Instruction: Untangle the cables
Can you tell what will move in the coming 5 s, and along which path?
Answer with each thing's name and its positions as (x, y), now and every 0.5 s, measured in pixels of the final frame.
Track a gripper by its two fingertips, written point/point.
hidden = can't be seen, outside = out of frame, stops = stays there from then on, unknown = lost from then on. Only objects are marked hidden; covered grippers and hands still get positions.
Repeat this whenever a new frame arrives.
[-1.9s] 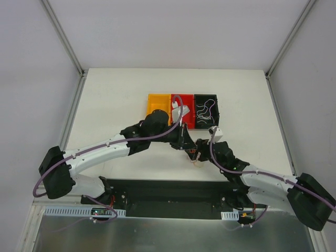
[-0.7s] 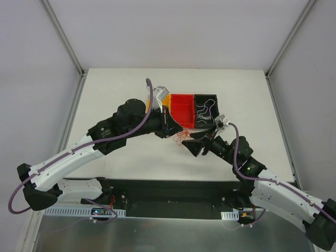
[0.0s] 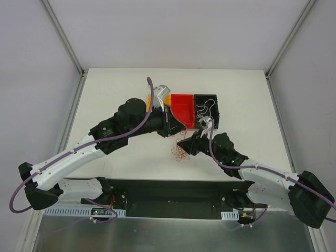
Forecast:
white cable: (181, 151) (191, 156) (192, 155) (192, 157) (193, 159) (193, 160) (189, 150) (188, 142) (185, 147) (183, 152) (183, 153)
red cable: (181, 149) (184, 162) (186, 161) (187, 163) (188, 164) (189, 165) (190, 148) (192, 138) (189, 142) (184, 150) (184, 152)
red cable: (180, 150) (178, 165) (182, 165) (182, 166) (183, 167) (186, 168) (188, 147) (189, 133) (186, 137) (178, 149) (178, 153)
yellow cable: (181, 151) (191, 156) (192, 155) (192, 157) (193, 159) (193, 160) (187, 151) (184, 143) (182, 149) (179, 154) (178, 154)
robot's left gripper: (186, 126)/(186, 126) (147, 95)/(147, 95) (166, 126)/(176, 130) (183, 163)/(192, 168) (194, 170)/(194, 171) (194, 164)/(194, 164) (195, 149)/(195, 149) (172, 101)/(172, 101) (168, 88)/(168, 88) (166, 142)/(166, 142) (165, 157)/(166, 158)
robot's right gripper: (178, 143)/(179, 142) (190, 149)/(195, 149) (191, 148)/(194, 148) (191, 147)/(194, 147) (194, 148)/(197, 147) (191, 153)/(200, 153) (186, 152)/(191, 152) (192, 144)/(195, 144) (189, 142)/(199, 144) (186, 156)/(197, 154) (193, 151)/(197, 150)

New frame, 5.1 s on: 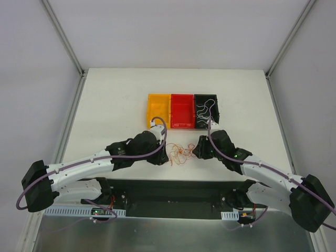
white cable: (183, 153) (184, 153) (182, 156) (179, 160) (181, 164) (184, 161) (194, 152) (205, 144) (219, 138) (235, 134) (194, 120)
red cable: (184, 152) (179, 157) (177, 160) (174, 163) (179, 166) (181, 163) (188, 155) (181, 154) (170, 158) (168, 155) (163, 153)
red cable: (178, 153) (171, 163) (169, 164) (166, 167) (171, 169) (171, 167) (173, 160) (170, 157) (166, 157) (163, 155) (159, 153)
yellow cable: (178, 154) (179, 155) (176, 157) (172, 162) (174, 164) (175, 160) (177, 153) (170, 150) (161, 150) (157, 149) (153, 151)
robot's left gripper: (165, 157)/(168, 158) (171, 151)/(179, 154) (176, 152)/(182, 153) (175, 160)/(175, 160) (182, 161)/(182, 161) (180, 157)/(181, 158) (179, 150)/(179, 150) (160, 145)/(160, 145) (156, 147)/(156, 147) (151, 147)/(152, 147) (143, 148)/(144, 148)
robot's right gripper: (193, 151)/(196, 151) (191, 151)/(191, 151) (193, 143)/(193, 143) (189, 153)/(194, 152) (182, 155)/(190, 154) (185, 152)/(185, 152) (212, 138)/(212, 138) (240, 132)/(240, 132) (249, 133)/(249, 133) (250, 124)/(250, 124) (205, 106)/(205, 106)

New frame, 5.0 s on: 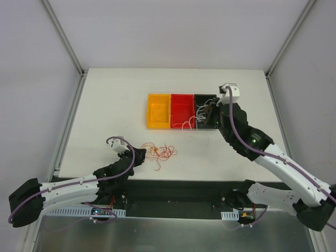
white cable: (194, 120) (180, 104) (194, 104) (200, 107) (203, 111) (204, 112) stops
red cable: (163, 153) (163, 153) (163, 153) (163, 153) (163, 153) (163, 153) (163, 153) (168, 151) (178, 148) (187, 145) (219, 136)
red cable: (159, 153) (159, 153) (159, 153) (159, 153) (159, 153) (159, 153) (159, 153) (160, 152) (162, 150) (164, 148) (167, 145)
yellow cable: (153, 151) (153, 151) (153, 151) (153, 151) (153, 151) (153, 151) (153, 151) (152, 152) (150, 155) (149, 157) (145, 159)
robot's left gripper: (143, 148)/(144, 148) (142, 150)/(144, 149) (142, 149)/(146, 147) (142, 149)/(146, 147) (142, 149)/(150, 147) (137, 145)/(151, 140) (144, 143)/(156, 139) (149, 156)/(153, 154) (150, 157)/(150, 157) (146, 155)/(146, 155) (143, 156)/(143, 156)
robot's right gripper: (205, 107)/(205, 107) (191, 84)/(191, 84) (211, 80)/(211, 80) (215, 103)/(215, 103) (215, 101)/(215, 101) (203, 108)/(215, 106) (189, 142)/(200, 141) (168, 151)/(177, 148) (168, 153)/(168, 153) (207, 136)/(207, 136) (252, 119)/(252, 119)

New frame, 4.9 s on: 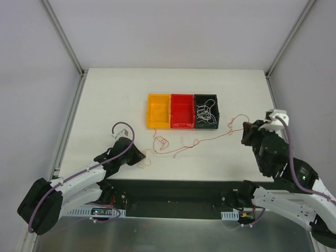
red cable: (215, 137) (240, 131) (251, 123) (235, 129) (234, 132) (233, 128) (236, 123) (251, 116) (234, 111) (217, 106) (204, 97)
red cable: (166, 145) (172, 147) (176, 153) (176, 150) (188, 156) (190, 156) (186, 153) (176, 151) (171, 149) (166, 147) (163, 146)
yellow cable: (145, 159) (144, 159) (144, 159) (146, 160) (154, 157) (159, 151) stops
robot's left gripper: (144, 155)/(144, 155) (143, 156)/(143, 156) (143, 156)/(143, 156) (143, 156)/(151, 154) (171, 143)/(178, 149) (200, 144)/(207, 158) (210, 147)/(210, 147) (198, 143)/(198, 143) (178, 137)/(178, 137) (167, 131)/(167, 131) (165, 131)/(165, 131)
robot's right gripper: (244, 122)/(244, 122) (278, 110)/(278, 110) (294, 99)/(294, 99) (254, 112)/(254, 112) (249, 111)/(249, 111) (252, 105)/(252, 105) (248, 104)/(248, 104) (302, 94)/(302, 94) (284, 91)/(284, 91) (219, 86)/(219, 86) (208, 76)/(208, 76)

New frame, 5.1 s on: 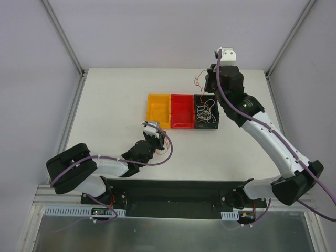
red cable: (203, 96) (195, 95) (186, 101) (182, 112) stops
red cable: (163, 146) (163, 146) (162, 145) (162, 145) (163, 144) (164, 151) (168, 152) (177, 148) (183, 147) (208, 144) (226, 151)
yellow cable: (158, 149) (157, 149) (157, 149) (156, 149) (152, 152) (150, 156) (152, 158) (159, 161) (165, 163) (156, 147) (132, 145)
robot's left gripper: (164, 131)/(164, 131) (163, 130)/(163, 130) (163, 130)/(163, 130) (162, 130)/(162, 130) (166, 131)/(166, 131) (174, 149)/(174, 149) (174, 152)/(174, 152) (154, 145)/(167, 144) (153, 162)/(160, 161) (139, 143)/(139, 143) (93, 133)/(93, 133)
robot's right gripper: (207, 76)/(207, 76) (204, 70)/(204, 70) (194, 76)/(194, 76) (182, 110)/(182, 110) (188, 120)/(200, 118) (178, 159)/(186, 154) (167, 158)/(171, 156) (182, 148)/(182, 148) (192, 148)/(192, 148) (225, 141)/(225, 141) (257, 144)/(257, 144)

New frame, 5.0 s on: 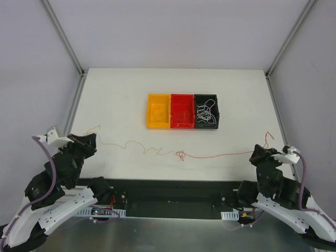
red cable: (226, 151) (223, 154) (215, 150) (209, 150) (207, 150) (207, 150) (209, 149) (215, 147) (226, 145) (249, 141) (229, 133)
yellow cable: (132, 145) (119, 149) (143, 150) (163, 161) (162, 161) (161, 158) (159, 158) (158, 161) (155, 161) stops
robot's left gripper: (94, 133)/(94, 133) (58, 138)/(58, 138) (107, 137)/(107, 137) (140, 154)/(152, 157) (177, 153)/(182, 158) (179, 151)/(185, 157) (185, 155)/(185, 155) (171, 155)/(171, 155) (167, 154)/(167, 154) stops
robot's right gripper: (257, 144)/(257, 144) (261, 146)/(261, 146) (246, 144)/(246, 144) (232, 143)/(232, 143) (226, 144)/(226, 144) (226, 144)/(226, 144) (225, 144)/(225, 144) (243, 142)/(243, 142) (257, 142)/(257, 142) (278, 134)/(278, 134) (226, 134)/(226, 134)

